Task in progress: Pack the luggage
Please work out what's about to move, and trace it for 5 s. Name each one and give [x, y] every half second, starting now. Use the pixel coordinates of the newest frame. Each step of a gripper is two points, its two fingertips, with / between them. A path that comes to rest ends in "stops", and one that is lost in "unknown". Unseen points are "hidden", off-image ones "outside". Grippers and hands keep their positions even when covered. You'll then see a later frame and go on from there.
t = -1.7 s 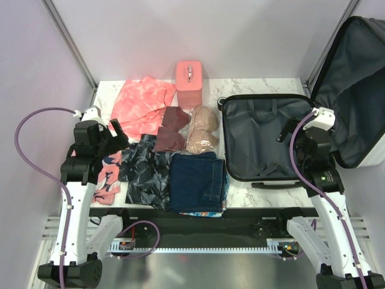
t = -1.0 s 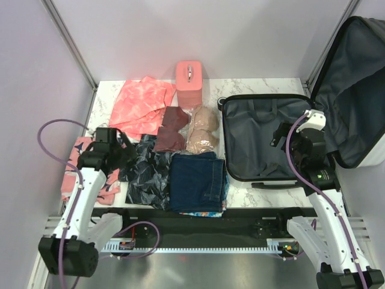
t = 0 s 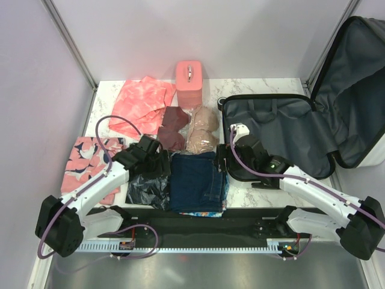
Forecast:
dark blue folded jeans: [197, 182] [197, 182] [197, 182] [197, 182] [196, 180] [196, 178] [193, 160] [207, 141] [228, 124] [253, 119] [254, 130]
robot's left gripper: [156, 176]/[172, 173] [168, 178]/[179, 176] [170, 171]/[181, 169] [167, 180]/[179, 178] [176, 178]/[177, 178] [180, 169]/[180, 169] [187, 146]/[187, 146] [198, 126]/[198, 126] [224, 109]/[224, 109] [257, 105]/[257, 105] [276, 120]/[276, 120]
robot's right gripper: [214, 162]/[232, 157] [218, 161]/[237, 158] [219, 162]/[238, 159] [219, 163]/[238, 160] [220, 163]/[239, 159] [220, 165]/[239, 161] [216, 160]/[234, 156] [231, 140]/[248, 140] [253, 132]/[269, 139] [282, 131]/[301, 142] [314, 136]/[336, 151]

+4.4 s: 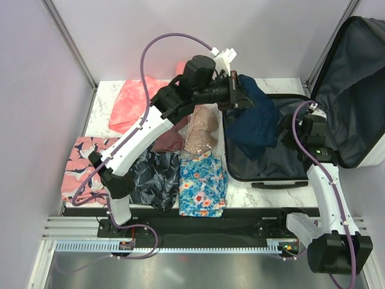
dark blue folded jeans: [253, 117] [253, 129] [254, 140] [255, 149] [256, 145] [253, 140] [251, 131] [250, 130] [249, 129] [248, 128] [247, 127]
robot's left gripper: [254, 103]/[254, 103] [273, 119]/[273, 119] [262, 141]/[262, 141] [237, 141]/[237, 141] [238, 139]/[238, 139] [233, 130]/[233, 130] [234, 120]/[234, 120] [230, 119]/[238, 116] [225, 114]/[242, 110] [214, 107]/[233, 105] [180, 146]/[195, 147]
robot's right gripper: [274, 131]/[292, 142] [314, 136]/[335, 150] [312, 137]/[335, 150] [305, 135]/[328, 148] [300, 139]/[323, 150] [298, 139]/[321, 149] [295, 135]/[317, 144] [293, 131]/[315, 140] [294, 130]/[317, 139] [285, 131]/[308, 138] [249, 141]/[271, 141]

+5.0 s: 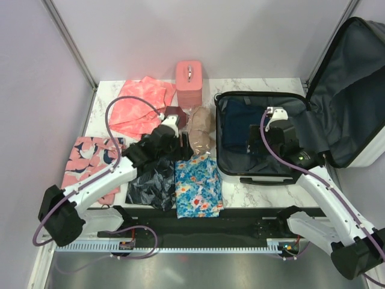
robot's left gripper: [178, 150]/[192, 151] [174, 175]/[187, 174] [175, 183]/[185, 182] [169, 188]/[181, 184] [173, 188]/[185, 184] [180, 185]/[192, 182] [180, 185]/[196, 182] [170, 187]/[188, 183] [161, 186]/[177, 180] [156, 181]/[173, 175] [166, 177]/[183, 173]
robot's right gripper: [247, 142]/[269, 142] [232, 153]/[253, 151] [234, 154]/[255, 153] [234, 155]/[255, 153] stops

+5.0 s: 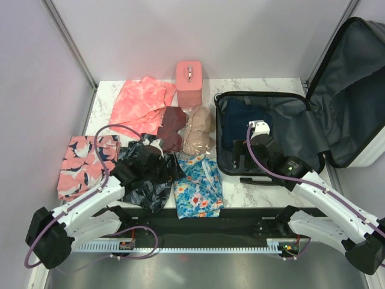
blue floral garment: [198, 187] [198, 187] [199, 187] [199, 187] [201, 186] [206, 187] [196, 184] [191, 161] [208, 148] [229, 137] [249, 125]
robot's left gripper: [167, 178]/[184, 175] [172, 187]/[188, 183] [175, 187]/[190, 182] [172, 188]/[185, 184] [183, 182]/[193, 178] [193, 183]/[193, 183] [185, 178]/[185, 178] [191, 152]/[191, 152] [215, 122]/[215, 122] [254, 99]/[254, 99] [255, 111]/[255, 111]
robot's right gripper: [232, 157]/[253, 155] [232, 158]/[253, 155] [232, 158]/[253, 155] [232, 158]/[253, 155] [232, 158]/[252, 155] [232, 158]/[253, 155] [233, 158]/[254, 155] [242, 150]/[265, 150] [270, 140]/[295, 147] [279, 143]/[303, 153] [280, 143]/[304, 153]

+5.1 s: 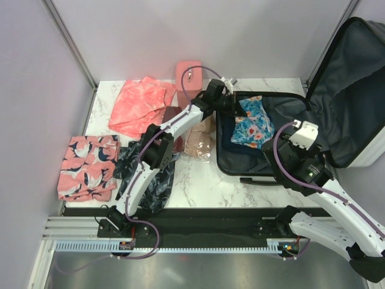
blue floral garment: [252, 123] [249, 123] [246, 123] stops
robot's left gripper: [246, 115]/[246, 115] [238, 116]/[238, 116] [234, 118]/[234, 118] [226, 106]/[238, 107] [216, 91]/[231, 92] [182, 100]/[198, 100] [139, 115]/[156, 111] [138, 123]/[155, 118] [147, 125]/[163, 119] [168, 119]/[184, 115] [179, 119]/[194, 114]
robot's right gripper: [279, 142]/[303, 152] [273, 142]/[298, 151] [270, 142]/[294, 150] [269, 141]/[293, 149] [266, 138]/[291, 145] [250, 130]/[273, 134] [236, 114]/[257, 117] [223, 117]/[242, 118] [228, 120]/[247, 120] [226, 108]/[246, 107] [229, 111]/[250, 110]

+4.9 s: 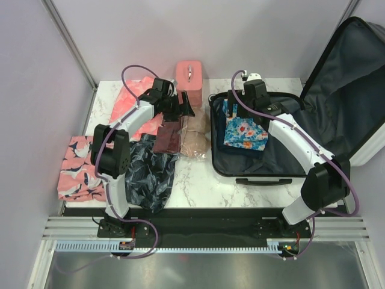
robot's left gripper: [179, 120]/[194, 115] [178, 118]/[193, 114] [157, 121]/[172, 116] [113, 117]/[128, 108] [104, 114]/[119, 105] [106, 123]/[120, 115] [112, 121]/[123, 114] [123, 120]/[124, 119] [124, 114]/[124, 114] [125, 104]/[125, 104] [124, 99]/[124, 99]
robot's right gripper: [229, 110]/[250, 110] [230, 112]/[251, 111] [230, 112]/[251, 112] [228, 114]/[249, 114] [228, 115]/[248, 115] [227, 116]/[247, 117] [225, 118]/[245, 119] [216, 119]/[235, 118] [193, 114]/[211, 112] [171, 116]/[187, 117] [158, 114]/[172, 117]

